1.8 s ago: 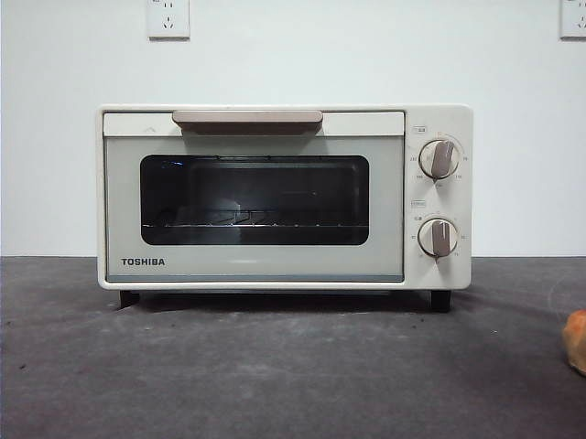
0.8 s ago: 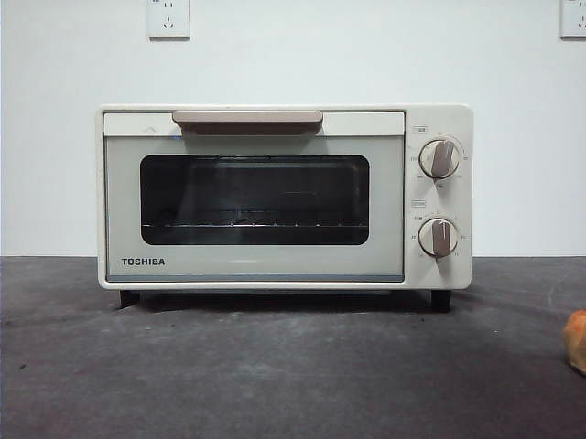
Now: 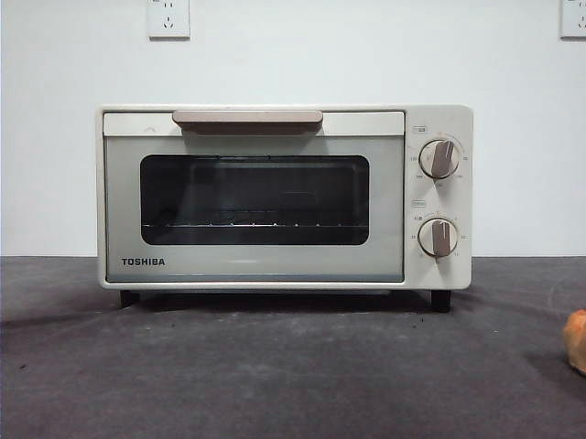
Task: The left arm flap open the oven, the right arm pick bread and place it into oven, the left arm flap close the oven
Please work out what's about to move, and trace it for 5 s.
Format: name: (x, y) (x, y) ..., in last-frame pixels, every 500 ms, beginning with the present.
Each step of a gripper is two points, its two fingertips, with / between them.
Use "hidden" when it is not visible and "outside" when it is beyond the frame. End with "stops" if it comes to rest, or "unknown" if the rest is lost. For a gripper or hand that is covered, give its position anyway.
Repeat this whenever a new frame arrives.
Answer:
small golden bread loaf: (582, 343) (582, 343) (582, 343) (582, 343) (582, 343) (582, 343) (582, 325) (583, 206) hidden hidden hidden
left gripper: outside outside outside outside outside outside outside outside (220, 87)/(212, 93) (232, 99)/(224, 105) (239, 120)/(231, 125)

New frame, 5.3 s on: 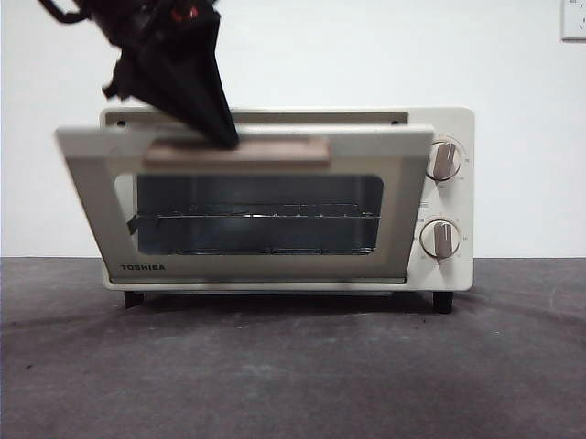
small golden bread loaf: hidden hidden hidden hidden (441, 51) (325, 137) (289, 185) (290, 190) (282, 200) (272, 210) (270, 211)
toaster oven door with window: (250, 205) (243, 238) (240, 264) (241, 299) stops
left gripper: (238, 143)/(230, 148) (207, 245)/(198, 251) (188, 277)/(178, 284) (176, 275)/(165, 282) outside outside outside outside outside outside outside
right gripper: outside outside outside outside (434, 23)/(467, 47) (315, 110)/(347, 134) (287, 166)/(313, 184) (283, 174)/(314, 195) (270, 174)/(325, 205) (255, 173)/(323, 208) (321, 76)/(358, 112)

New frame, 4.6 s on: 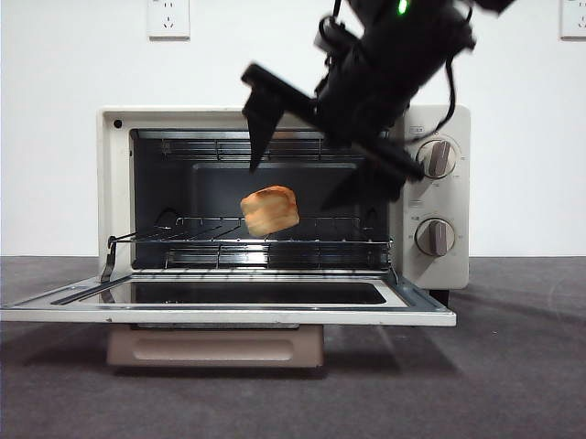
small golden bread loaf: (270, 211) (270, 211) (270, 211) (270, 211) (270, 211) (270, 211) (270, 211) (272, 207) (274, 197) (278, 197) (280, 203)
toaster oven door with window: (241, 299) (241, 299) (241, 299) (241, 299) (241, 299) (241, 299) (241, 299) (240, 280) (243, 232) (250, 198) (253, 197)
left gripper: outside outside outside (50, 191)/(45, 198) (14, 258)/(6, 266) (11, 308)/(5, 317) (10, 356)/(3, 365) (34, 327)/(26, 337) (73, 245)/(69, 252) (98, 142)/(96, 147) (99, 96)/(98, 101)
right gripper: (252, 173)/(321, 209) (341, 48)/(368, 84) outside outside outside outside outside outside outside outside outside

